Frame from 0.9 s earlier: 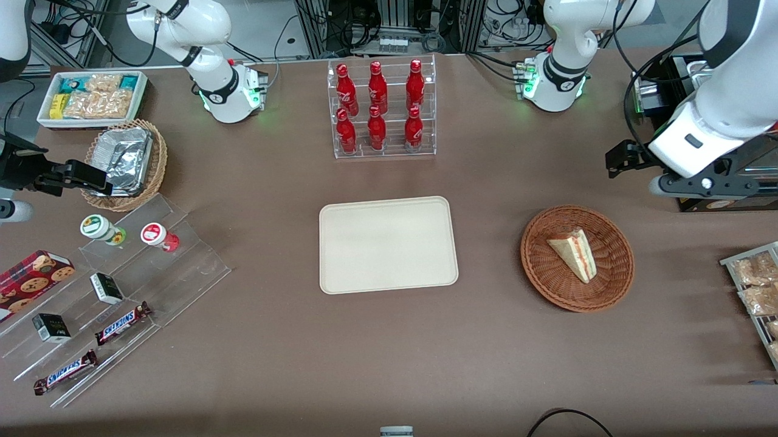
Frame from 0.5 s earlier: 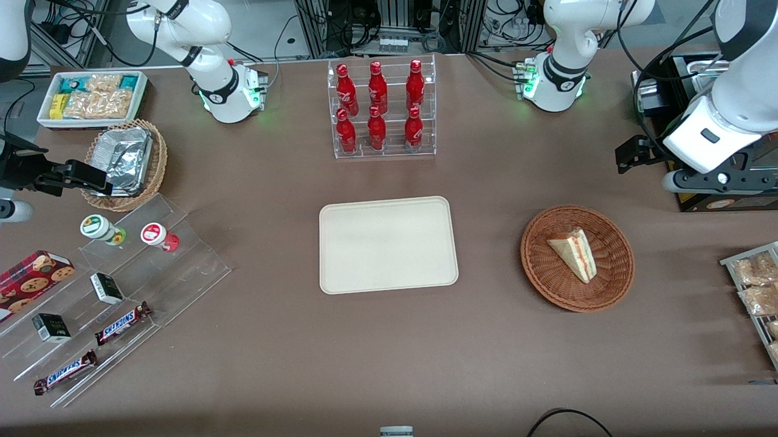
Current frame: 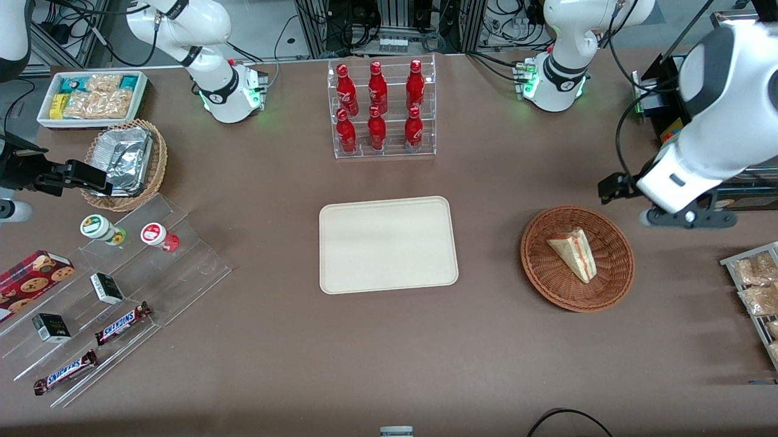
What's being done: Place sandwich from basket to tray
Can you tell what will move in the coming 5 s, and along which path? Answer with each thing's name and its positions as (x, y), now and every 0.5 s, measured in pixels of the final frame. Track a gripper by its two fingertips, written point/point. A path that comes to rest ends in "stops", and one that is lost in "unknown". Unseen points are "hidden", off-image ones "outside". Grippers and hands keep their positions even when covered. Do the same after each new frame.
triangular sandwich: (575, 254) (575, 254) (575, 254) (575, 254) (575, 254) (575, 254) (575, 256) (566, 258) (518, 255) (456, 247) (411, 243)
gripper: (605, 200)/(651, 201) (592, 228)/(633, 228) (583, 241)/(619, 231) (574, 251)/(602, 231) (568, 251)/(595, 232) (563, 251)/(589, 232) (566, 246)/(578, 237) (569, 244)/(575, 240) (517, 235)/(522, 233) (449, 224)/(455, 223) (403, 222)/(408, 221)

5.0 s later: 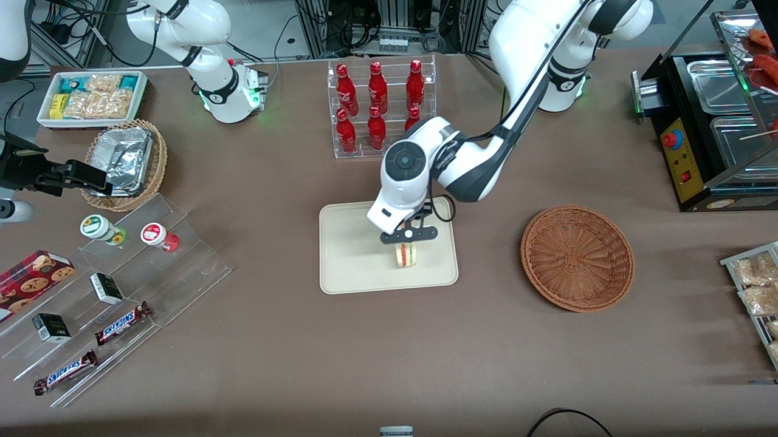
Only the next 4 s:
triangular sandwich: (406, 243) (395, 244) (391, 245) stops
gripper: (401, 223)/(406, 222) (392, 226)/(397, 225) (388, 229)/(393, 229) (383, 229)/(391, 227) (367, 230)/(398, 224) (392, 226)/(429, 223) (460, 231)/(501, 235) (536, 218)/(579, 224) (579, 187)/(625, 190)

